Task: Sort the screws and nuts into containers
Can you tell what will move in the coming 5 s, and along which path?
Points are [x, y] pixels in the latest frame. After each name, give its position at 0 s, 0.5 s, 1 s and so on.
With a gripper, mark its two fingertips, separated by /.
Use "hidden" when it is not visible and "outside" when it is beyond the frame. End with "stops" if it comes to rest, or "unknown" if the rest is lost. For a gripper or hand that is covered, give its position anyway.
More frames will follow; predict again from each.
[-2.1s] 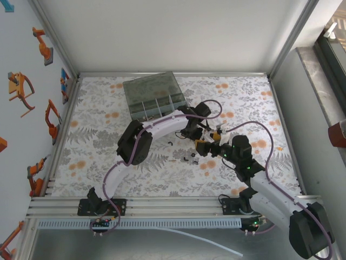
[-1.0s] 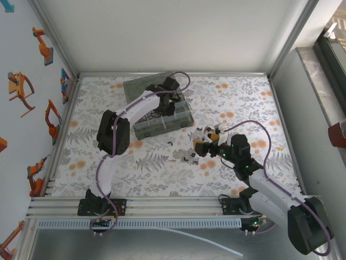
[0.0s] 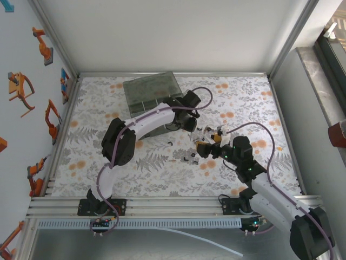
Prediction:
robot's left gripper: [187, 125]/[192, 127] [196, 143]/[203, 145] [197, 144]/[203, 146] [197, 143]/[203, 145] [198, 142]/[200, 143] [190, 128]/[192, 129] [165, 110]/[167, 110] [164, 111]/[170, 112] [184, 134]/[190, 137] [189, 154]/[196, 156] [194, 155]/[199, 158]
robot's right gripper: [197, 141]/[210, 135] [199, 148]/[212, 143] [200, 149]/[213, 142] [200, 149]/[213, 142] [200, 149]/[213, 142] [198, 148]/[211, 142] [194, 145]/[205, 138] [192, 147]/[202, 139] [193, 152]/[204, 144] [197, 153]/[208, 144] [196, 154]/[208, 145]

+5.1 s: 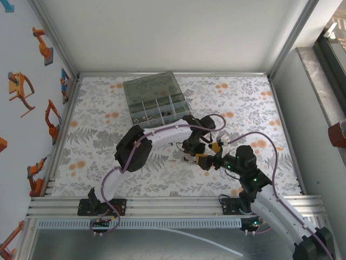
small black nut: [193, 155] [193, 155] [193, 155] hidden hidden hidden hidden hidden hidden hidden [168, 113]
robot's left gripper: [194, 155]/[199, 157] [192, 153]/[197, 155] [194, 152]/[199, 154] [195, 153]/[198, 154] [181, 129]/[184, 130] [165, 110]/[168, 110] [165, 109]/[170, 109] [197, 117]/[202, 120] [205, 127]/[210, 130] [209, 130]/[213, 133] [209, 129]/[214, 133]
robot's right gripper: [196, 154]/[208, 145] [196, 154]/[208, 145] [196, 154]/[208, 146] [196, 154]/[208, 146] [194, 153]/[205, 146] [186, 139]/[199, 133] [193, 136]/[206, 131] [203, 135]/[216, 132] [205, 135]/[219, 132] stops

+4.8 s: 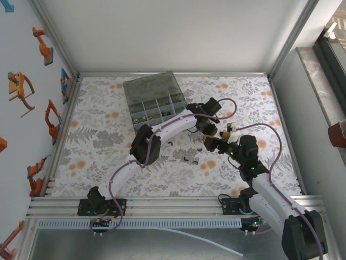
robot's left gripper: [209, 130]/[214, 134] [210, 128]/[214, 132] [210, 129]/[212, 130] [211, 124]/[213, 126] [184, 113]/[186, 114] [165, 107]/[168, 108] [166, 110]/[171, 112] [171, 133]/[178, 134] [169, 142]/[175, 141] [170, 142]/[174, 142] [176, 142]/[177, 141]
robot's right gripper: [206, 135]/[219, 132] [206, 135]/[219, 132] [205, 135]/[219, 132] [205, 134]/[219, 132] [199, 137]/[210, 134] [198, 137]/[208, 134] [197, 137]/[207, 133] [193, 143]/[202, 137] stops

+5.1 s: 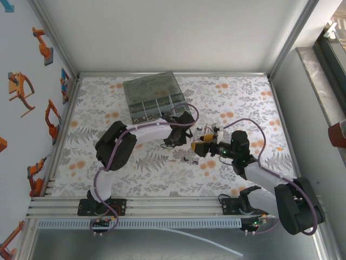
robot's left gripper: [176, 142]/[178, 142] [175, 144]/[183, 145] [175, 145]/[183, 147] [173, 148]/[179, 149] [178, 146]/[178, 146] [181, 107]/[181, 107] [182, 107]/[185, 107] [183, 118]/[189, 120] [184, 151]/[190, 153] [183, 159]/[189, 161] [184, 159]/[188, 160]
robot's right gripper: [192, 143]/[200, 137] [192, 143]/[200, 137] [192, 143]/[200, 138] [192, 143]/[199, 138] [192, 143]/[199, 137] [197, 135]/[208, 130] [198, 134]/[209, 131] [199, 136]/[210, 132] [199, 148]/[209, 144] stops

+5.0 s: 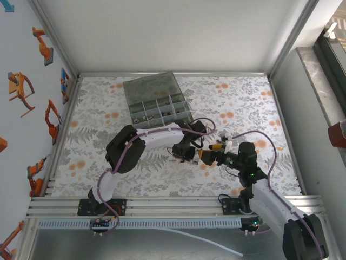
black wing nut: [183, 160] [183, 160] [182, 159] [188, 163] [195, 167] hidden hidden hidden hidden hidden [194, 164]
robot's left gripper: [184, 159]/[188, 160] [184, 159]/[188, 161] [185, 157]/[185, 157] [184, 126]/[184, 126] [186, 149]/[192, 152] [191, 160]/[197, 167] [195, 165]/[199, 173] [195, 165]/[198, 173] [197, 168]/[198, 170] [195, 166]/[195, 166] [188, 143]/[191, 146]
robot's right gripper: [199, 150]/[208, 146] [199, 150]/[208, 146] [200, 150]/[209, 145] [199, 145]/[210, 141] [201, 141]/[211, 139] [205, 156]/[214, 154] [205, 159]/[213, 157] [205, 161]/[214, 160] [206, 160]/[216, 160] [204, 161]/[215, 164] [198, 143]/[208, 143]

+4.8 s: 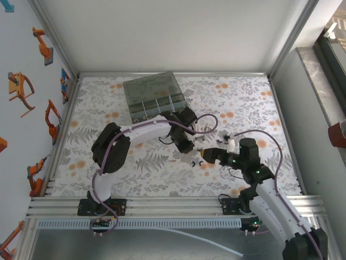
black wing nut: [194, 164] [194, 164] [194, 164] [194, 164] [194, 164] hidden hidden hidden [190, 154] stops
robot's left gripper: [190, 151]/[190, 151] [190, 152]/[195, 156] [189, 157]/[195, 157] [186, 156]/[194, 156] [191, 159]/[197, 159] [192, 164]/[198, 164] [193, 165]/[196, 165] [196, 162]/[196, 162] [188, 137]/[188, 137] [157, 144]/[175, 149] [145, 145]/[160, 154]
robot's right gripper: [201, 151]/[211, 152] [198, 147]/[208, 146] [201, 156]/[211, 154] [202, 155]/[211, 153] [202, 156]/[211, 154] [202, 156]/[211, 154] [201, 156]/[211, 154] [200, 156]/[210, 155] [197, 146]/[207, 145] [189, 151]/[196, 152] [179, 151]/[185, 153]

